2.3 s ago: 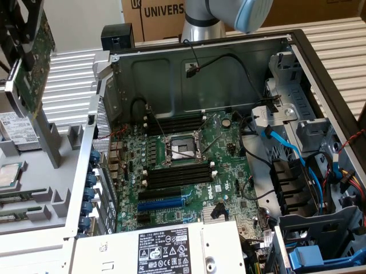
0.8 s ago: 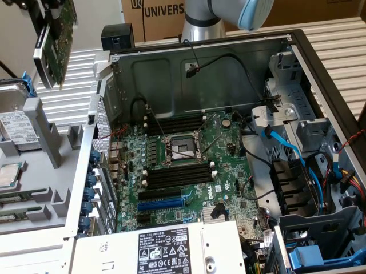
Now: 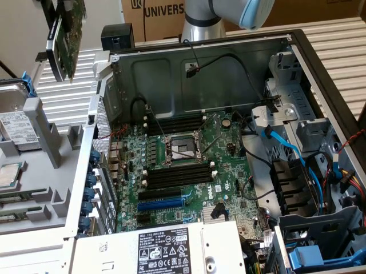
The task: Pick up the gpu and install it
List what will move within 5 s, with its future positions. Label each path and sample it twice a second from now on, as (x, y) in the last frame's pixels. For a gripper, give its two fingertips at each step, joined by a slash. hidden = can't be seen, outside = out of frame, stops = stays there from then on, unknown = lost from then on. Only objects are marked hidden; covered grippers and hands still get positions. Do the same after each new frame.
Quadro graphics card: (66, 30) (72, 28) (79, 26) (85, 25) (91, 24) (98, 24) (104, 23) (110, 23) (116, 23) (122, 23) (135, 23)
black two-finger gripper: (59, 33)/(69, 31) (66, 31)/(75, 29) (73, 28)/(82, 27) (79, 26)/(89, 25) (85, 25)/(94, 25) (93, 24)/(102, 24) (100, 24)/(109, 23) (106, 24)/(115, 23) (112, 24)/(121, 23) (118, 23)/(127, 23) (131, 23)/(139, 22)

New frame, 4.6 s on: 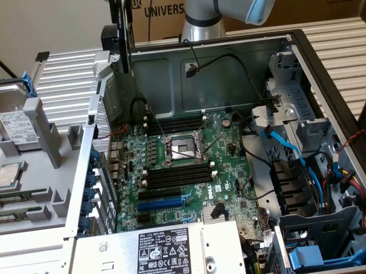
Quadro graphics card: (123, 23) (137, 23) (144, 22) (147, 22) (154, 22) (156, 23) (156, 24) (156, 26) (155, 27) (154, 28) (153, 29)
black two-finger gripper: (120, 23)/(128, 23) (133, 23)/(142, 22) (140, 23)/(148, 21) (144, 23)/(152, 21) (151, 23)/(160, 21) (153, 24)/(162, 22) (155, 25)/(163, 23) (156, 27)/(164, 24) (156, 29)/(164, 25) stops

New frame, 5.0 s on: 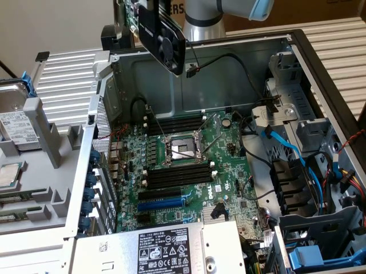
Quadro graphics card: (153, 29) (153, 30) (152, 31) (152, 31) (155, 32) (158, 33) (159, 33) (159, 33) (159, 34) (159, 36) (159, 41)
black two-finger gripper: (156, 31)/(163, 27) (157, 32)/(163, 28) (157, 33)/(163, 29) (157, 34)/(163, 29) (161, 34)/(166, 30) (166, 35)/(170, 30) (167, 35)/(170, 31) (168, 36)/(171, 31) (169, 36)/(171, 31) (171, 38)/(173, 34) (174, 42)/(174, 37)

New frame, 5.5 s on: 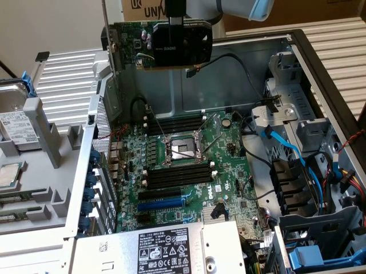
Quadro graphics card: (160, 45) (160, 55) (161, 68) (162, 82) (163, 88) (164, 92) (164, 95) (164, 96) (165, 97) stops
black two-finger gripper: (176, 45)/(176, 41) (178, 55)/(177, 50) (179, 69)/(179, 64) (181, 82)/(181, 78) (182, 88)/(181, 84) (182, 92)/(181, 88) (182, 95)/(182, 90) (183, 96)/(182, 91) (183, 97)/(182, 93) stops

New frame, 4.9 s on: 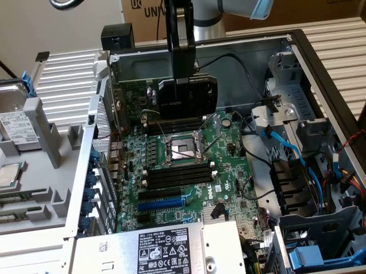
Quadro graphics card: (165, 100) (169, 101) (170, 102) (169, 102) (168, 103) (167, 105) (166, 106) (167, 112) (167, 118) (167, 123) (168, 128)
black two-finger gripper: (183, 99)/(182, 95) (186, 100)/(185, 96) (187, 101)/(186, 96) (186, 102)/(185, 97) (184, 103)/(183, 99) (182, 105)/(182, 101) (182, 107)/(181, 102) (182, 113)/(181, 109) (182, 119)/(181, 115) (182, 124)/(181, 120) (182, 130)/(181, 125)

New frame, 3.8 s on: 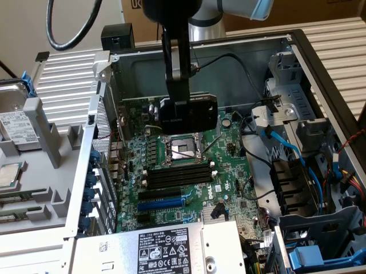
Quadro graphics card: (167, 116) (167, 121) (168, 126) (168, 131) (168, 136) (167, 140) (166, 144) (165, 148) (164, 153) (163, 156) (162, 159)
black two-finger gripper: (182, 117)/(181, 112) (182, 122)/(181, 118) (182, 128)/(181, 123) (181, 133)/(181, 128) (181, 138)/(181, 134) (180, 143)/(180, 138) (179, 147)/(178, 143) (178, 152)/(177, 147) (177, 156)/(176, 152) (176, 160)/(175, 155) (174, 163)/(174, 159)

